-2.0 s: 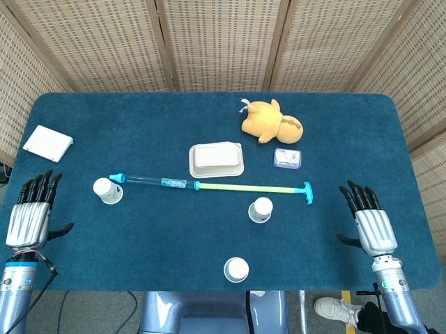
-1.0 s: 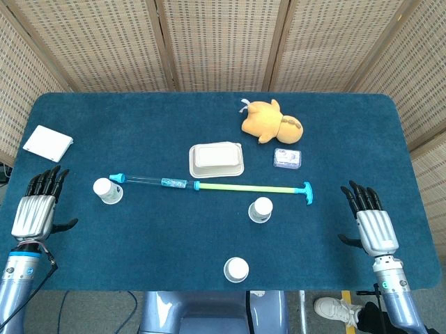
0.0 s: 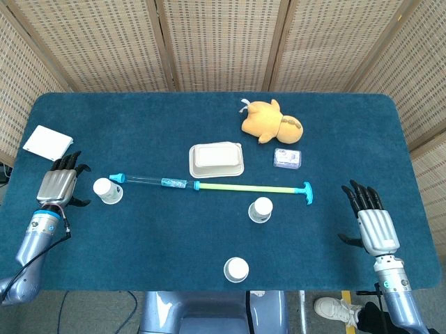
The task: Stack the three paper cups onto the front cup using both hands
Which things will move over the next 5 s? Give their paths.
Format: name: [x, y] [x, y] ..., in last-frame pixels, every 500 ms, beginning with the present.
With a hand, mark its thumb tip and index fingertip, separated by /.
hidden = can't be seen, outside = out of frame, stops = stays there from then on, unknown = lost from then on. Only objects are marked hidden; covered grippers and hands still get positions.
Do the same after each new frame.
white paper cup: [108, 191] [108, 191] [108, 190] [118, 188] [157, 196] [193, 214] [217, 236] [230, 252] [234, 259] [233, 262] [237, 267]
left robot hand: [91, 201]/[91, 170] [98, 202]/[100, 173] [99, 199]/[101, 175] [110, 196]/[112, 174] [147, 203]/[153, 182] [181, 219]/[192, 198] [204, 239]/[219, 219] [217, 254]/[234, 235] [221, 260]/[239, 241] [220, 262]/[238, 244] [220, 269]/[245, 244]
right robot hand: [339, 235]/[342, 186] [339, 235]/[342, 186] [338, 235]/[342, 186] [339, 235]/[342, 186] [341, 234]/[345, 186] [344, 233]/[349, 184] [347, 231]/[353, 183] [352, 229]/[361, 181] [355, 228]/[366, 180] stops

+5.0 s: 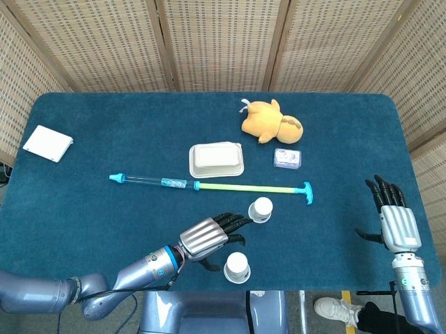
white paper cup: [261, 210] [261, 210] [261, 210] [261, 210] [261, 210] [261, 210] [261, 211] [260, 214] [256, 222] [254, 238] [253, 250]
left robot hand: [220, 269]/[245, 244] [189, 252]/[208, 217] [125, 233]/[128, 192] [98, 227]/[93, 182] [96, 226]/[90, 181] [96, 226]/[91, 181] [98, 227]/[93, 181] stops
right robot hand: [355, 229]/[366, 180] [354, 229]/[364, 181] [350, 229]/[356, 181] [327, 225]/[327, 187] [289, 224]/[282, 192] [268, 223]/[260, 192] [267, 221]/[260, 197] [267, 224]/[260, 202] [265, 232]/[256, 210] [267, 249]/[254, 227] [266, 261]/[252, 238]

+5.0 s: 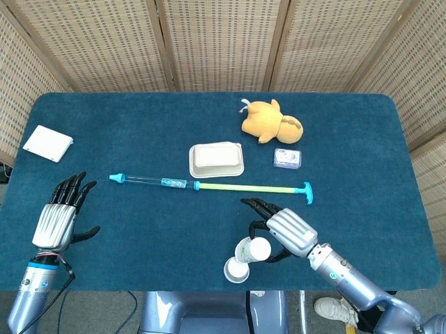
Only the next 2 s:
white paper cup: [253, 250] [251, 259] [249, 264] [246, 267] [240, 265]
right robot hand: [266, 261]/[252, 238] [265, 270]/[250, 247] [263, 276]/[247, 253] [260, 278]/[244, 256] [254, 274]/[235, 247]

